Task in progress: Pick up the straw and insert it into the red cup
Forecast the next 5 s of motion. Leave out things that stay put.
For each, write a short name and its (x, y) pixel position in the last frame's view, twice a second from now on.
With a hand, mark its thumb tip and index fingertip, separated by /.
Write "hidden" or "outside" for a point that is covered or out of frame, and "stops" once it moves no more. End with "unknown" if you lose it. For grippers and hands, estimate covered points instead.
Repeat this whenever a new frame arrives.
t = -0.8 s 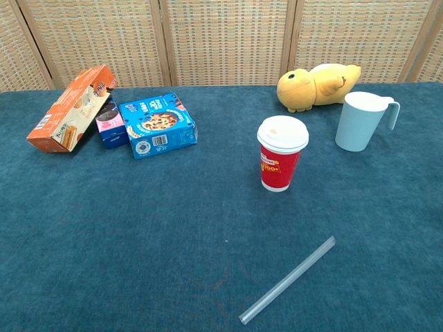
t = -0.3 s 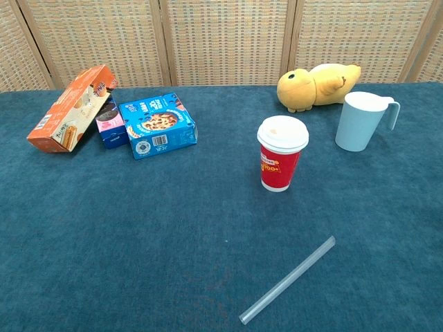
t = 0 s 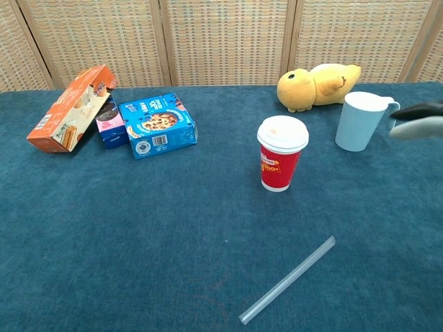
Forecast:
clear plastic straw: (288, 280) (288, 280) (288, 280) (288, 280) (289, 280) (291, 281) (294, 281) (282, 265) (278, 180) (298, 42) (277, 39)
five-fingered robot hand: (442, 201)/(391, 133) (355, 298)/(295, 257) (303, 309)/(269, 286) (284, 309)/(258, 290) (278, 313)/(257, 298) (276, 309)/(261, 298) (278, 308)/(269, 300) (266, 291)/(257, 283) (257, 187)/(249, 176) (284, 27)/(280, 19) (261, 11)/(262, 8)

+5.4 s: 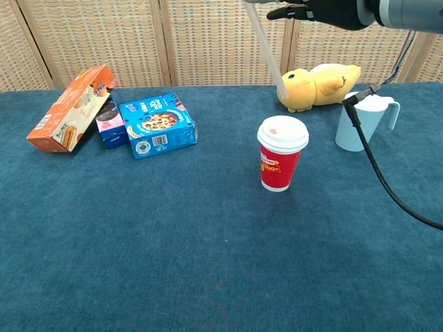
clear plastic straw: (262, 36) (267, 50) (258, 57) (253, 66) (251, 70) (250, 79) (255, 91) (263, 106) (270, 122) (274, 137) (291, 142)
red paper cup with white lid: (280, 153) (280, 153) (280, 153) (280, 153) (280, 153) (280, 153) (281, 153) (282, 153) (283, 154) (285, 159) (296, 164)
five-fingered robot hand: (245, 0)/(249, 0) (251, 13)/(253, 10) (243, 26)/(244, 21) (238, 35)/(241, 31) (235, 41)/(238, 37) (234, 50)/(237, 46) (238, 62)/(241, 57) (250, 80)/(252, 73) (258, 99)/(260, 91) (258, 112)/(261, 102) (260, 120)/(263, 107)

